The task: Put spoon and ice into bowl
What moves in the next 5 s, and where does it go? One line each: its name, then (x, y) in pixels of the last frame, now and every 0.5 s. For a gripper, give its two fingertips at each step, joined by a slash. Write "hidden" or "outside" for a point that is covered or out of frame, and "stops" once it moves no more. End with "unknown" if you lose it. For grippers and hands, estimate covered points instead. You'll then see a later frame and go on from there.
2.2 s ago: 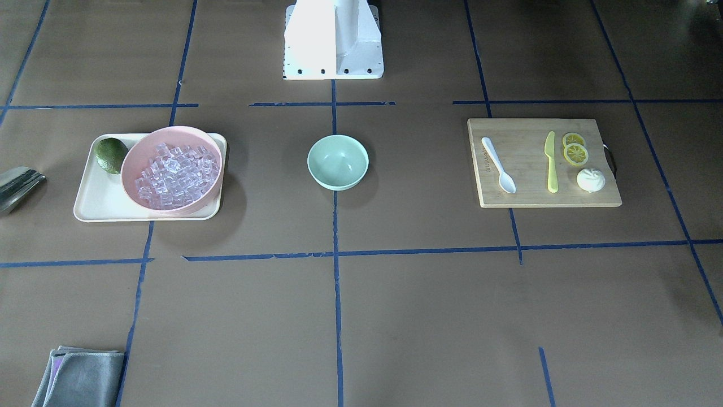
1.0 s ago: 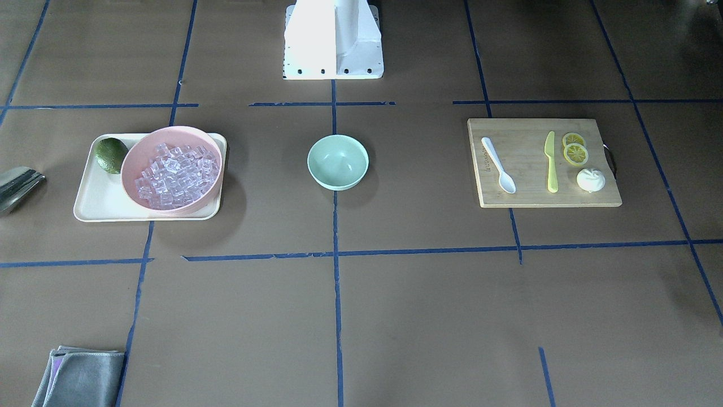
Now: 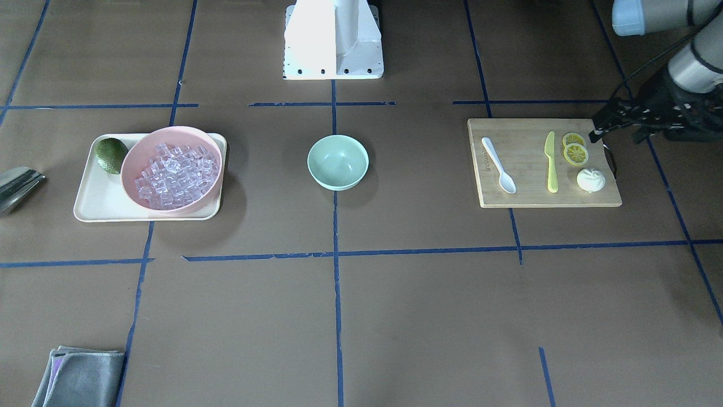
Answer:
white plastic spoon: (499, 166) (499, 166) (499, 166) (499, 166) (499, 166) (499, 166) (500, 166) (501, 166) (500, 166) (488, 165) (428, 153)
robot's left gripper: (630, 143)/(589, 142) (559, 148)/(521, 153) (531, 158)/(494, 163) (516, 162)/(480, 166) (512, 164)/(482, 167) (508, 165)/(485, 168) (505, 166)/(487, 168) (504, 166)/(489, 168) (498, 165)/(492, 166) (487, 164)/(480, 163) (431, 156)/(424, 154)

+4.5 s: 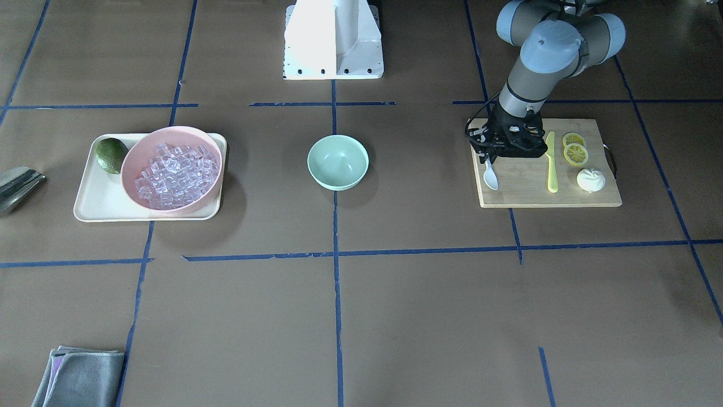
white plastic spoon: (489, 165) (430, 153) (392, 148) (368, 147) (347, 146) (347, 153) stops
robot's left gripper: (488, 164)/(481, 163) (432, 156)/(426, 154) (389, 143)/(382, 140) (364, 142)/(358, 138) (351, 150)/(346, 146) (356, 155)/(345, 148) (379, 159)/(347, 140) (465, 171)/(427, 151) (632, 174)/(588, 157) outside/(711, 132) outside

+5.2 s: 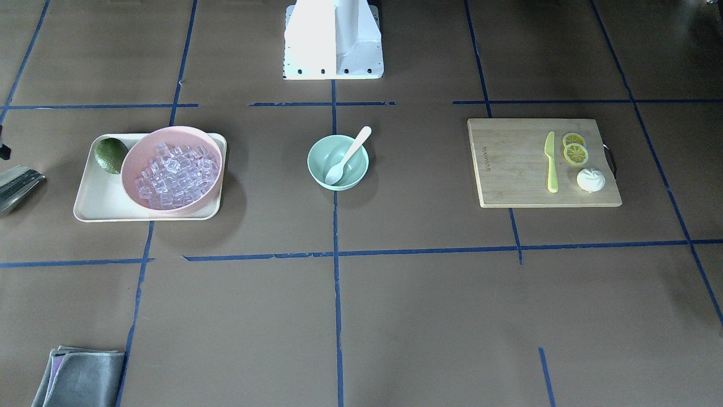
clear ice cube: (173, 166) (173, 166) (173, 166) (173, 166) (173, 166) (173, 166) (172, 165) (186, 163) (220, 161) (267, 161) (315, 160)
robot's right gripper: (6, 156)/outside (114, 164)/(63, 174) (176, 168)/(131, 167) (192, 166)/(152, 164) (186, 169)/(154, 166) (184, 169)/(160, 168) (177, 169)/(167, 169) (195, 167)/(185, 167) (265, 157)/(255, 157) (319, 145)/(309, 145) (347, 156)/(337, 155)

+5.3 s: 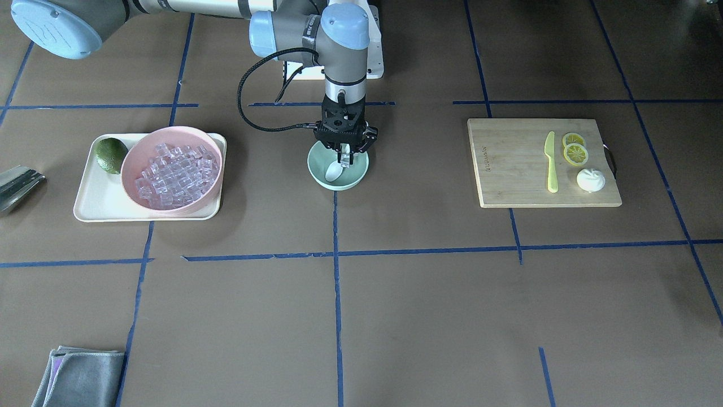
clear ice cube: (346, 159) (352, 161) (348, 165) (343, 169) (339, 173) stops
robot's right gripper: (352, 165)/(342, 164) (357, 165)/(338, 163) (365, 162)/(325, 159) (344, 168)/(300, 164) (253, 192)/(201, 194) (98, 204)/(36, 217) outside outside outside stops

